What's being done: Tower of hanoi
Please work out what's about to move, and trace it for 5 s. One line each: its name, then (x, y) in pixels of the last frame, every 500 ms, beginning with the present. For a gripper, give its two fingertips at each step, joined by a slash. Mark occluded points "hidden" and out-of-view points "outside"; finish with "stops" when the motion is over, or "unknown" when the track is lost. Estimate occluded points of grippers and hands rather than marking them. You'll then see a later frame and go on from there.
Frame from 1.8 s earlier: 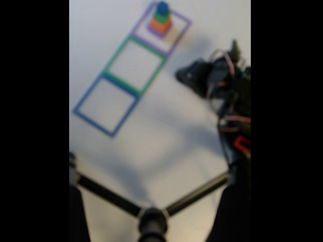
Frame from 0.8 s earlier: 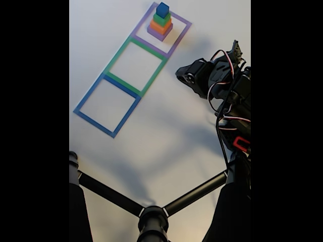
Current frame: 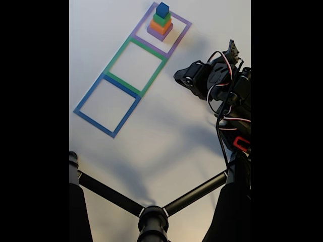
black robot gripper: (174, 77)/(177, 73) (179, 56)/(181, 52) (183, 34)/(185, 30) (192, 17)/(193, 13) (214, 13)/(215, 8) (215, 11)/(227, 3) (184, 19)/(213, 0) (163, 24)/(193, 5) (153, 28)/(182, 9) (146, 24)/(174, 4) (146, 20)/(171, 3)

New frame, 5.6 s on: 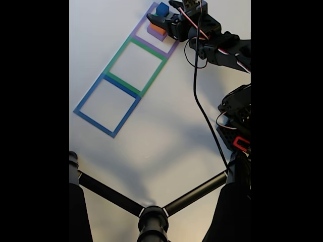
small blue cube: (163, 10) (163, 9) (163, 8) (164, 8) hidden (180, 0) (179, 17) (169, 39) (155, 51) (148, 56) (145, 59)
black robot gripper: (147, 16)/(169, 2) (150, 14)/(168, 2) (154, 12)/(168, 3) (157, 11)/(167, 4) (159, 4)/(168, 1) (170, 4)/(178, 0) (174, 23)/(183, 14) (163, 44)/(174, 33) (150, 55)/(159, 45) (143, 60)/(151, 51) (140, 63)/(147, 54)

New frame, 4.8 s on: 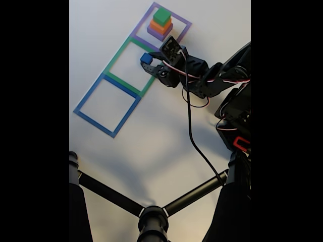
black robot gripper: (141, 63)/(149, 53) (138, 64)/(146, 54) (137, 64)/(145, 55) (132, 71)/(144, 54) (132, 56)/(141, 45) (158, 36)/(163, 29) (203, 17)/(208, 10) (200, 15)/(216, 1) (172, 15)/(199, 1) (156, 22)/(186, 5) (150, 25)/(180, 5)

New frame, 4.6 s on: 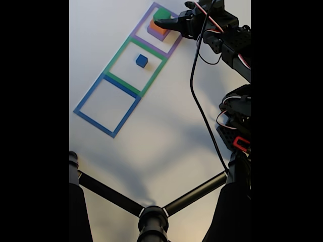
green cube: (162, 17) (162, 17) (162, 17) (162, 17) (162, 17) (162, 17) (162, 16) (162, 16) (159, 14) (156, 7) (157, 5)
black robot gripper: (154, 22)/(185, 4) (149, 26)/(179, 5) (147, 31)/(177, 10) (144, 32)/(173, 10) (142, 31)/(169, 10) (143, 27)/(167, 9) (148, 22)/(167, 9) (151, 19)/(166, 9) (150, 17)/(164, 7) (147, 12)/(160, 3) (149, 13)/(161, 3)

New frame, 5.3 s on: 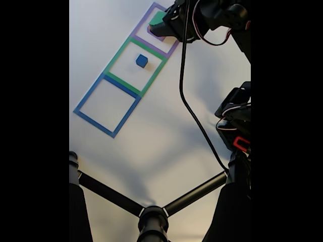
green cube: (158, 21) (157, 51) (144, 76) (127, 82) (120, 90) (116, 95) (113, 99) (110, 102) stops
black robot gripper: (150, 30)/(164, 14) (149, 62)/(161, 41) (138, 84)/(146, 66) (121, 90)/(127, 73) (113, 97)/(118, 82) (110, 104)/(114, 87) (107, 108)/(111, 90) (104, 113)/(108, 93) (97, 114)/(101, 89) (120, 89)/(124, 69) (164, 46)/(168, 39)

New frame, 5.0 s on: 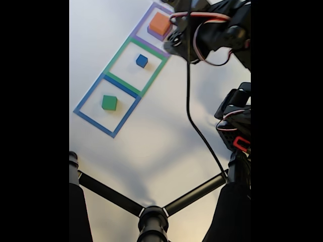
small blue cube: (142, 61) (142, 61) (142, 61) (142, 61) (142, 61) (142, 61) (142, 61) (142, 61) (142, 61) (142, 61) (145, 55)
black robot gripper: (164, 46)/(168, 39) (158, 54)/(169, 39) (152, 61)/(171, 38) (147, 67)/(171, 39) (141, 69)/(163, 41) (135, 72)/(156, 44) (132, 72)/(151, 46) (132, 71)/(150, 48) (133, 69)/(148, 49) (135, 65)/(147, 50) (140, 59)/(147, 50)

